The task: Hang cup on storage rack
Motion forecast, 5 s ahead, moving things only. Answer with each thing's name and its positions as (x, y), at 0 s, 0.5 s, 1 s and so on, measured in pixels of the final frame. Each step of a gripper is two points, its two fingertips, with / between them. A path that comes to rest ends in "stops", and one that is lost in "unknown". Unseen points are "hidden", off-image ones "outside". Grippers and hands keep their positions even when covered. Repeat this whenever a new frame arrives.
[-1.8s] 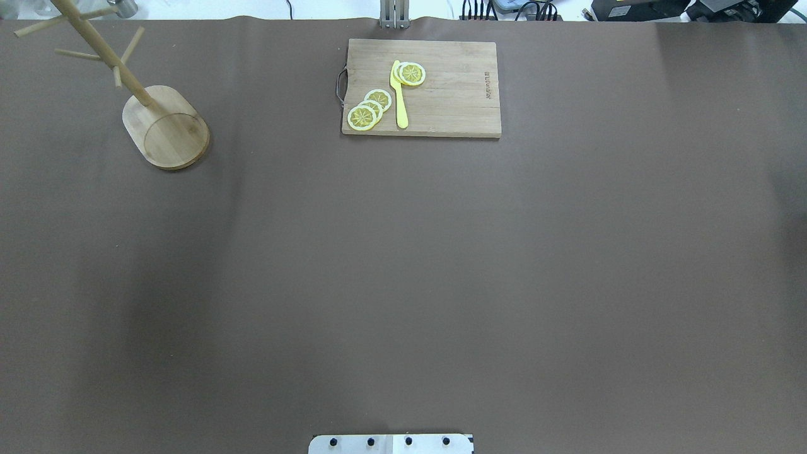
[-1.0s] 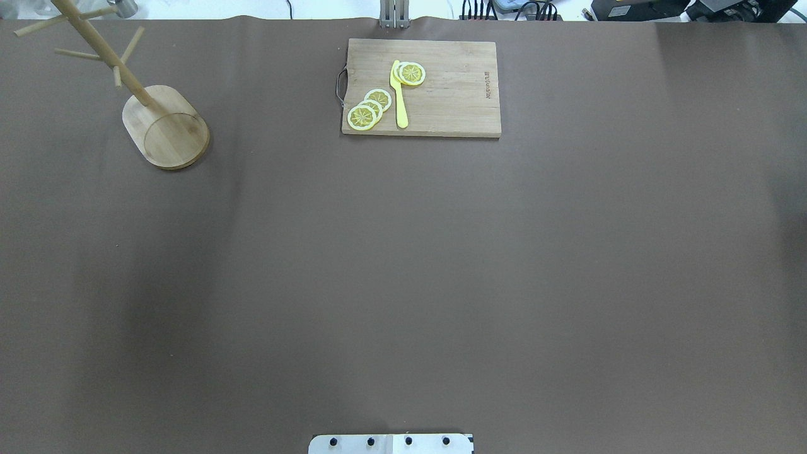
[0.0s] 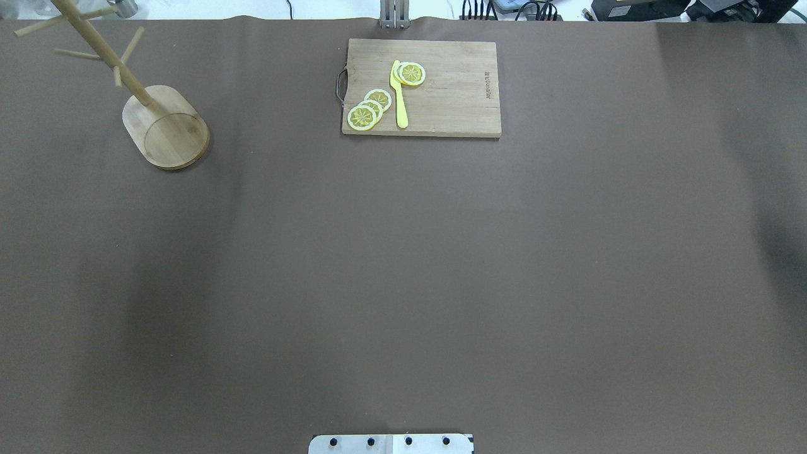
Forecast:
blue mug: hidden hidden (597, 100) (475, 184) (431, 232) (404, 234) (393, 228) (383, 220) stops
robot's left gripper: outside outside outside outside outside outside outside outside outside outside (63, 127)/(100, 139)
robot's right gripper: outside (781, 63)/(783, 64) (620, 104)/(622, 105) (496, 192)/(498, 193) (453, 240)/(455, 241) (423, 244)/(424, 246) (404, 239)/(405, 241) (398, 231)/(399, 234) (383, 188)/(398, 225) (439, 121)/(459, 170) (531, 96)/(562, 138)

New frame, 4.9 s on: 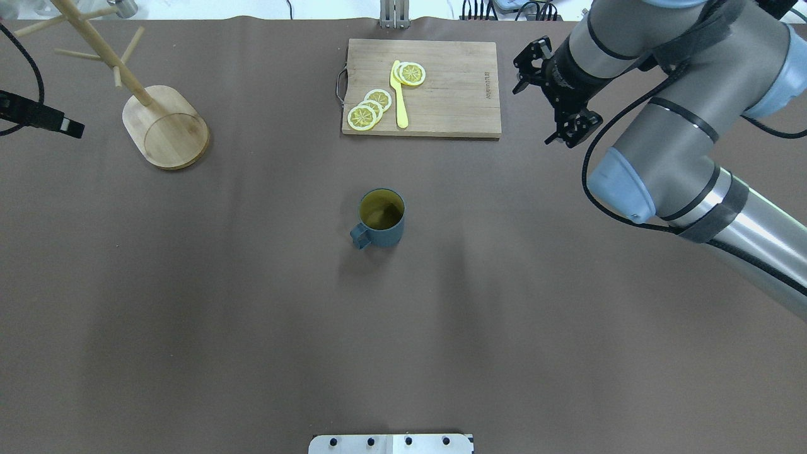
blue mug: (380, 218) (380, 218) (380, 218) (380, 218) (380, 218) (380, 218) (380, 218) (380, 218) (381, 214) (377, 187) (336, 173)
robot's left gripper: (44, 122)/(83, 133) (181, 151)/(218, 171) (266, 185)/(300, 213) (315, 226)/(350, 256) (343, 247)/(378, 277) (340, 231)/(376, 260) (335, 221)/(369, 247) (344, 223)/(370, 242) (359, 228)/(368, 234) (357, 204)/(365, 210) (330, 196)/(338, 200)
robot's right gripper: (517, 97)/(545, 141) (598, 95)/(643, 122) (691, 80)/(743, 82) (748, 79)/(797, 70) (772, 97)/outside (794, 108)/outside (799, 107)/outside (797, 103)/outside (797, 102)/outside (801, 94)/outside outside

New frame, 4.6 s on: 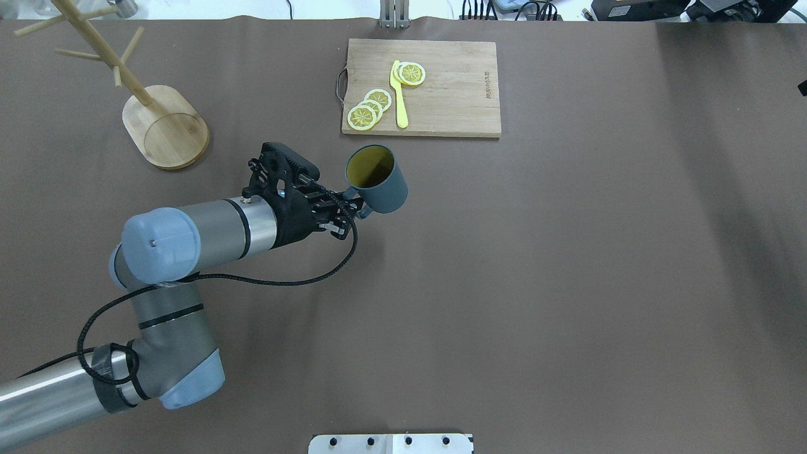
blue mug: (376, 179) (322, 171) (269, 164) (230, 144) (223, 98) (205, 64) (214, 57) (212, 50) (196, 39) (174, 24) (164, 19)
robot's left gripper: (353, 197)/(361, 203) (313, 200)/(320, 205) (237, 213)/(241, 217) (216, 177)/(217, 178) (226, 137)/(224, 135) (196, 94)/(192, 87) (212, 89)/(210, 82) (199, 82)/(198, 74) (188, 57)/(184, 46) (165, 47)/(158, 36) (161, 46)/(154, 35)
robot's right gripper: (803, 92)/outside outside outside outside outside outside outside stops

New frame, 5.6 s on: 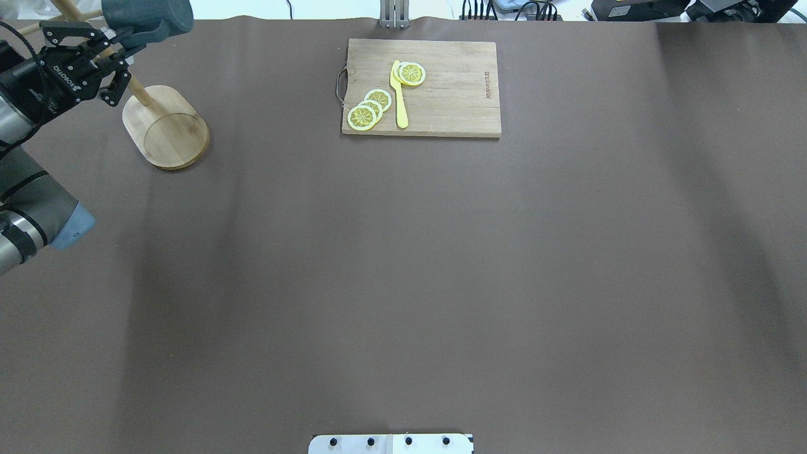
blue mug: (148, 16) (135, 16) (127, 18) (113, 18) (110, 18) (114, 23) stops
robot's left gripper: (144, 40)/(136, 29) (132, 41)/(123, 30) (124, 44)/(115, 33) (111, 41)/(101, 29) (108, 42)/(99, 30) (105, 42)/(95, 31) (109, 53)/(80, 19) (82, 42)/outside (23, 33)/outside outside outside
robot's right gripper: outside outside outside outside outside outside outside (805, 75)/outside (800, 78)/outside stops

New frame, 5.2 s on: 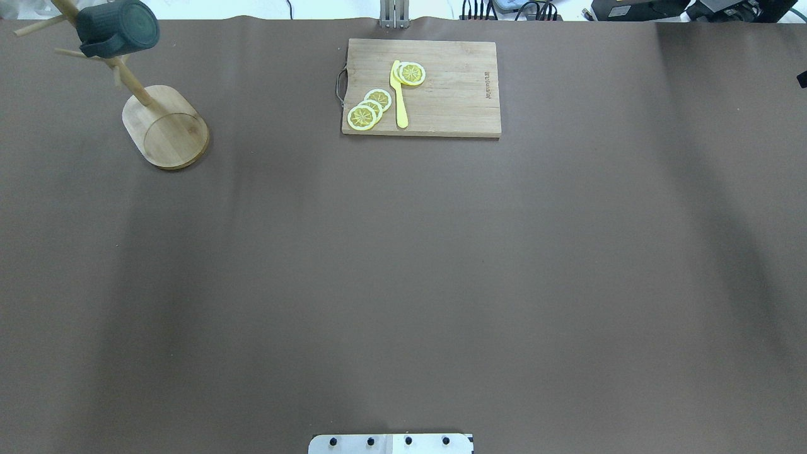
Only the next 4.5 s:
robot's right gripper: (800, 83)/outside (803, 86)/outside outside outside outside outside outside outside outside outside

